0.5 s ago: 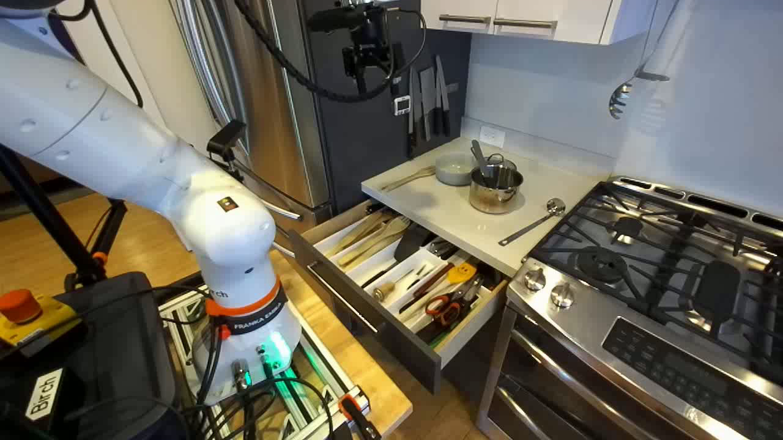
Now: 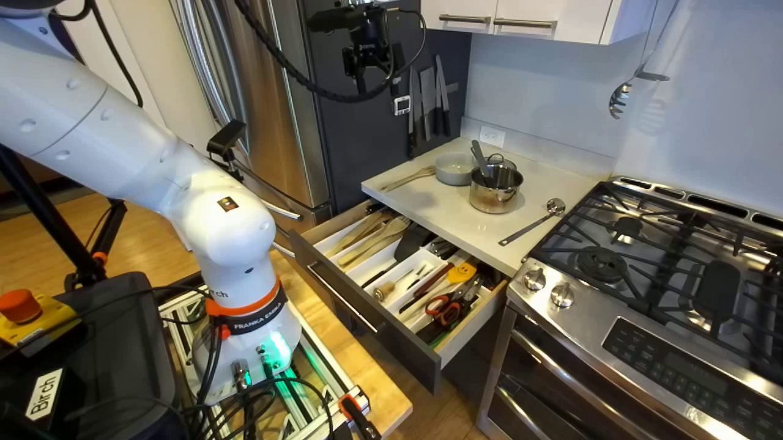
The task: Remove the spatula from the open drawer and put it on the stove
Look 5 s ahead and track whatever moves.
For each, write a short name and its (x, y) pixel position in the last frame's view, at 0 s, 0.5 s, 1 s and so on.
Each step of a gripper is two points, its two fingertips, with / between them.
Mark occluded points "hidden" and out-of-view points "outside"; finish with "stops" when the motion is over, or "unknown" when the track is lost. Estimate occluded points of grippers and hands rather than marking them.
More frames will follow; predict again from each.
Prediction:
gripper: (396, 95)/(367, 96) (386, 167)/(357, 164) (385, 214)/(356, 210) (386, 239)/(361, 233) (376, 287)/(355, 276) (394, 264)/(376, 253) (405, 260)/(389, 250) (417, 275)/(399, 265) (416, 312)/(400, 299) stops

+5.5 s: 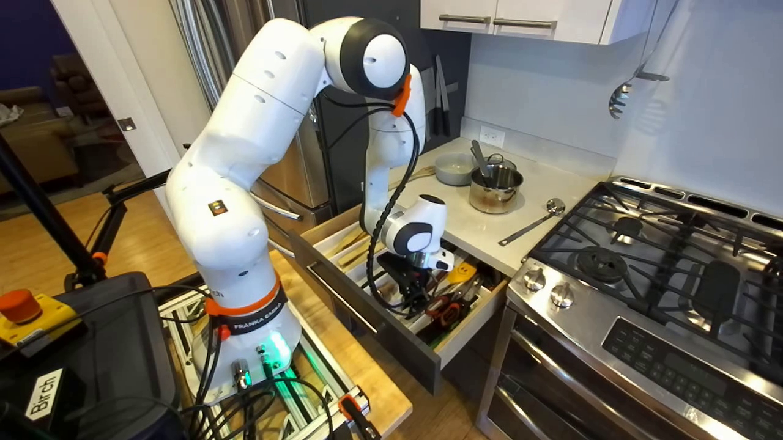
yellow spatula with white handle: (437, 291) (433, 279) (414, 252) (391, 221) (389, 186) (417, 171) (472, 183) (550, 208) (629, 233) (636, 245) (619, 252)
gripper: (412, 315)/(407, 310) (417, 299)/(413, 294) (395, 257)/(392, 251) (373, 223)/(370, 217) (372, 186)/(367, 179) (414, 176)/(410, 169) (440, 181)/(436, 174) (509, 213)/(505, 206) (590, 233)/(585, 227) (612, 228)/(607, 223) (589, 236)/(577, 222)

